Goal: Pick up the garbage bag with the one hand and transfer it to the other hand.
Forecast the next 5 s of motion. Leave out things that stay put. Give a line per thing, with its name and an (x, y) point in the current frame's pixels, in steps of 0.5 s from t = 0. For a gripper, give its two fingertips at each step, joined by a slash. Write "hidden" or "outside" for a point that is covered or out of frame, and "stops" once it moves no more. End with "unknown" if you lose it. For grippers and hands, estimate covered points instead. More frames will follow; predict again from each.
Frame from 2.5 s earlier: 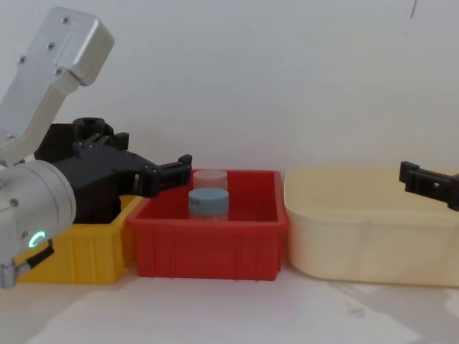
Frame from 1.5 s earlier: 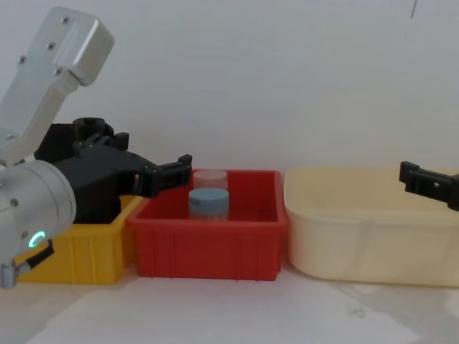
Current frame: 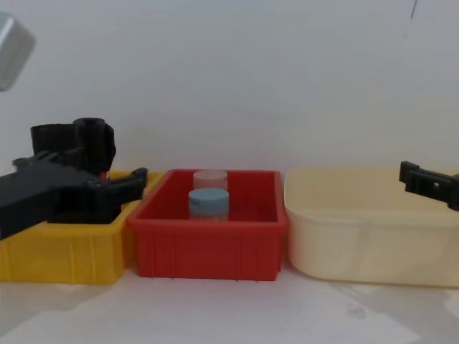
black garbage bag roll: (62, 193) (62, 193) (62, 193) (62, 193) (62, 193) (62, 193) (66, 193) (73, 192) (78, 191) (81, 170) (101, 140)
left gripper: (141, 182)/(77, 159) (73, 180)/(13, 160) (45, 181)/(0, 162) (47, 182)/(0, 163) (57, 175)/(4, 159) (71, 161)/(17, 146) (98, 155)/(52, 143) (109, 152)/(84, 144) (111, 149)/(99, 144) (115, 125)/(103, 122) (133, 93)/(121, 92)
right gripper: (404, 173)/(458, 165) (404, 173)/(458, 165) (404, 173)/(458, 165) (404, 173)/(458, 165) (404, 173)/(458, 165) (404, 173)/(458, 165) (404, 173)/(458, 165) (404, 173)/(458, 165) (404, 173)/(458, 165) (404, 173)/(458, 165) (393, 170)/(448, 161)

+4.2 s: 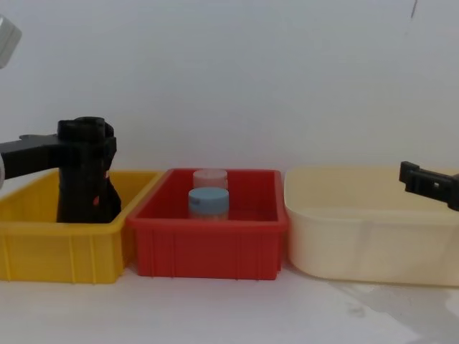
black garbage bag roll: (79, 191) (83, 155) (118, 132) (161, 113) (204, 93) (236, 90) (264, 92) (267, 98) (270, 104) (271, 106) (272, 107)
left gripper: (113, 148)/(101, 143) (116, 111)/(104, 108) (149, 84)/(137, 82) (190, 59)/(177, 59) (230, 35)/(218, 36) (265, 31)/(253, 32) (298, 32)/(286, 33) (302, 38)/(291, 38) (305, 43)/(295, 43) (307, 47)/(297, 47) (308, 48)/(298, 48)
right gripper: (404, 173)/(458, 165) (404, 173)/(458, 165) (382, 166)/(437, 158) (353, 156)/(410, 149) (324, 147)/(382, 140) (295, 136)/(348, 129) (267, 124)/(311, 118) (259, 130)/(300, 124) (250, 136)/(288, 130) (238, 137)/(269, 132) (226, 137)/(241, 133)

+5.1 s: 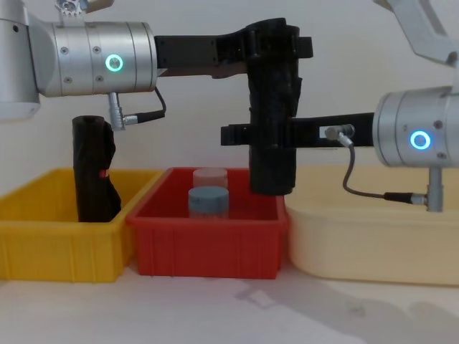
black garbage bag roll: (273, 107) (281, 101) (290, 95) (298, 90) (349, 80) (378, 122) (379, 188) (377, 193) stops
left gripper: (309, 47)/(299, 47) (305, 46)/(286, 53) (301, 44)/(272, 59) (297, 42)/(259, 64) (271, 37)/(228, 59) (240, 40)/(196, 63) (209, 59)/(164, 79) (187, 73)/(141, 91) (183, 76)/(136, 94) stops
right gripper: (224, 136)/(234, 133) (237, 130)/(246, 127) (250, 123)/(258, 121) (263, 117)/(270, 115) (313, 106)/(319, 105) (346, 107)/(360, 105) (350, 102)/(379, 99) (346, 82)/(379, 81) (323, 42)/(361, 42) (268, 77)/(310, 70) (230, 105)/(268, 96)

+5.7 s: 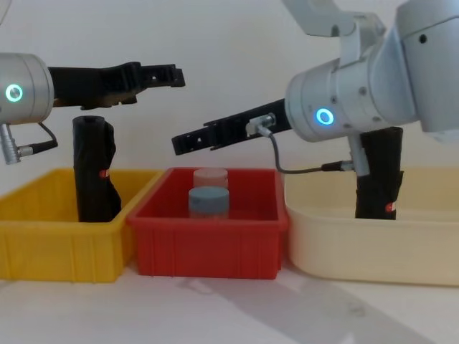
toothpick jar with blue lid: (209, 223) (209, 223) (209, 223) (209, 223) (209, 223) (209, 223) (209, 223) (208, 222) (225, 199) (269, 139) (320, 86)
right gripper: (176, 145)/(210, 133) (165, 158)/(196, 145) (165, 167)/(194, 155) (168, 176)/(196, 164) (172, 184)/(199, 171) (175, 195)/(202, 179) (177, 201)/(204, 184) (182, 197)/(198, 186) (200, 172)/(215, 162) (249, 107)/(265, 101) (305, 50)/(321, 48)

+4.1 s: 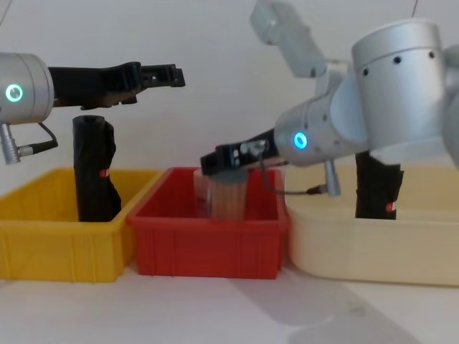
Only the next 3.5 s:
toothpick jar with blue lid: (229, 193) (279, 125) (331, 87) (349, 163) (347, 212) stops
right gripper: (204, 166)/(220, 156) (260, 93)/(276, 88) (317, 51)/(333, 49) (340, 54)/(368, 52) (322, 50)/(361, 48) (284, 68)/(333, 61) (243, 100)/(301, 90) (216, 121)/(280, 107)

